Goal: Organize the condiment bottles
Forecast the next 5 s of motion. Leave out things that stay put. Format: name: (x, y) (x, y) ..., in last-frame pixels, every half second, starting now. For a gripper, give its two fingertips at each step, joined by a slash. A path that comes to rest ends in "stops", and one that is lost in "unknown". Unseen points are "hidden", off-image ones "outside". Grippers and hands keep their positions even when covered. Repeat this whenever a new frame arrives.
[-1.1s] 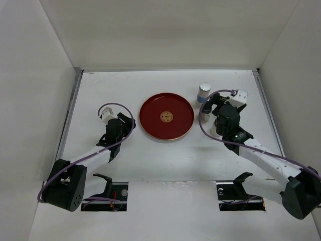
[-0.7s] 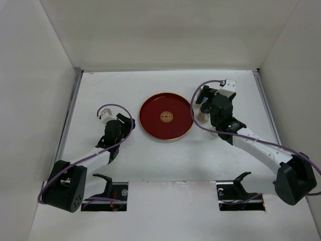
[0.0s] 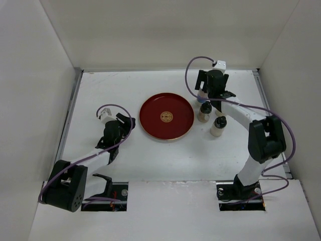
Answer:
blue-label shaker with silver lid: (203, 94) (198, 89) (185, 85) (164, 98) (164, 98) (164, 98) (164, 98) (164, 98) hidden (164, 98) (164, 98)
black-capped brown spice bottle: (205, 112) (205, 112) (205, 112) (205, 112) (205, 112) (205, 112) (205, 112) (164, 113) (154, 114) stops
robot's right gripper: (199, 82)/(215, 85) (198, 85)/(209, 87) (174, 76)/(186, 75) (156, 91)/(169, 89) (180, 87)/(197, 86) (197, 104)/(213, 106) (201, 102)/(212, 103) (159, 108)/(170, 106) (146, 110)/(161, 106) (207, 100)/(225, 105) (211, 120)/(228, 124)

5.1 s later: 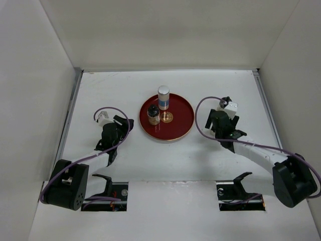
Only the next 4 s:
black-capped cream bottle: (224, 107) (224, 107) (224, 107) (224, 107) hidden (210, 105) (183, 109) stops
robot's right gripper: (211, 121)/(226, 125) (198, 114)/(211, 115) (163, 122)/(178, 119) (205, 88)/(222, 93) (220, 100)/(235, 106) (207, 95)/(220, 97) (175, 103)/(187, 102) (178, 93)/(195, 94) (211, 112)/(227, 118)

